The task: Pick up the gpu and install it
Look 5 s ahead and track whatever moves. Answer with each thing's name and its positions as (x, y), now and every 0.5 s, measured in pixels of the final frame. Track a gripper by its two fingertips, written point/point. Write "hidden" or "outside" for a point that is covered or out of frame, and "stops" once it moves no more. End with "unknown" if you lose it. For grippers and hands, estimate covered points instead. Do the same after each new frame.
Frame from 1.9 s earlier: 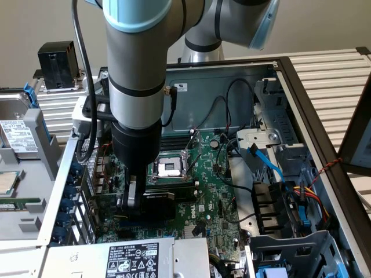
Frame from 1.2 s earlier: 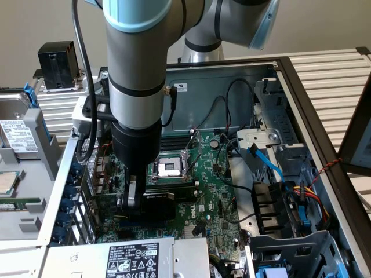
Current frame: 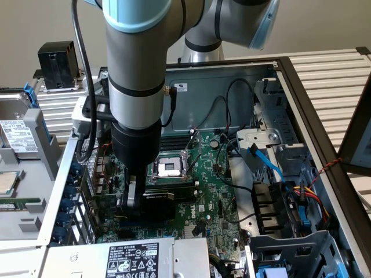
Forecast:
black two-finger gripper: (134, 215)/(135, 210) (134, 215)/(135, 210) (134, 215)/(135, 210) (134, 215)/(135, 210) (134, 216)/(135, 211) (134, 217)/(135, 211) (134, 217)/(135, 211) (133, 220)/(135, 208) (131, 224)/(135, 202) (131, 223)/(135, 198) (129, 217)/(134, 191)

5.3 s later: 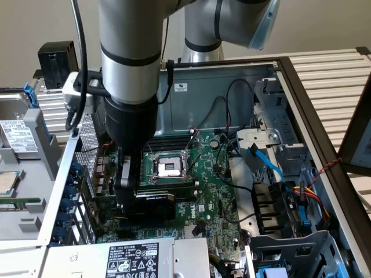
black two-finger gripper: (129, 212)/(133, 186) (127, 201)/(132, 175) (126, 195)/(131, 169) (126, 195)/(131, 169) (126, 195)/(131, 169) (125, 197)/(131, 165) (124, 198)/(131, 164) (125, 197)/(131, 168) (130, 191)/(132, 180) (129, 190)/(130, 184) (128, 189)/(129, 187)

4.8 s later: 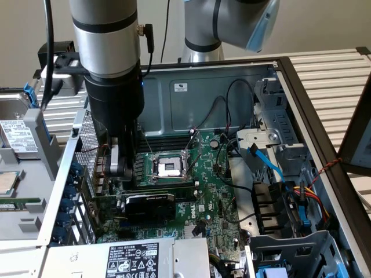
black two-finger gripper: (129, 189)/(129, 186) (128, 190)/(129, 188) (127, 192)/(128, 189) (127, 194)/(128, 191) (128, 197)/(128, 194) (128, 197)/(128, 194) (129, 197)/(129, 194) (134, 195)/(135, 192) (140, 194)/(140, 191) (146, 192)/(146, 189) (151, 191)/(151, 188)

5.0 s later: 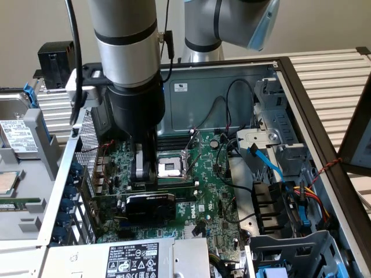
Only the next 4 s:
black two-finger gripper: (151, 191)/(151, 188) (151, 194)/(151, 191) (151, 196)/(151, 194) (150, 197)/(150, 194) (147, 197)/(148, 195) (145, 197)/(145, 195) (144, 193)/(144, 190) (143, 187)/(144, 184) (142, 181)/(143, 178)

